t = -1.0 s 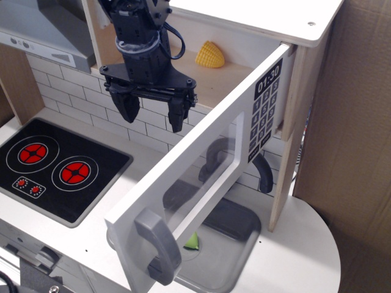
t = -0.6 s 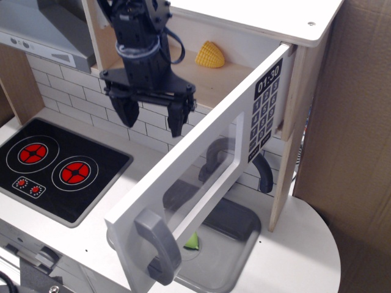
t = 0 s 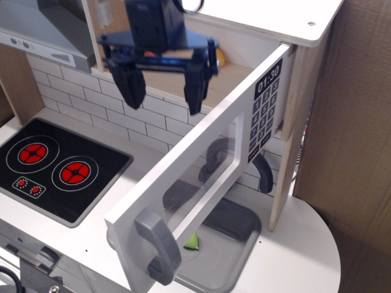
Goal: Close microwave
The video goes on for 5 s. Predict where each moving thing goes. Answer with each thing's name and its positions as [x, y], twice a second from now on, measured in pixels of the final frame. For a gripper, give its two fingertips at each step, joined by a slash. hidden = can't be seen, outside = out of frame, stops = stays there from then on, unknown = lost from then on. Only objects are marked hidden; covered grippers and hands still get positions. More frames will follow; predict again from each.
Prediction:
white microwave door: [197, 166] [195, 164] [184, 152] [173, 141] [165, 131] [163, 123] [160, 114] [162, 102] [164, 90] [177, 69] [186, 61]
black robot gripper: [136, 109]/[194, 114] [158, 111]/[221, 118] [146, 107]/[207, 118] [134, 104]/[192, 118] [129, 113]/[188, 126] [137, 141]/[200, 148] [144, 169]/[211, 169] [150, 148]/[208, 152] [156, 126]/[205, 135] [168, 105]/[213, 115] [171, 93]/[214, 104]

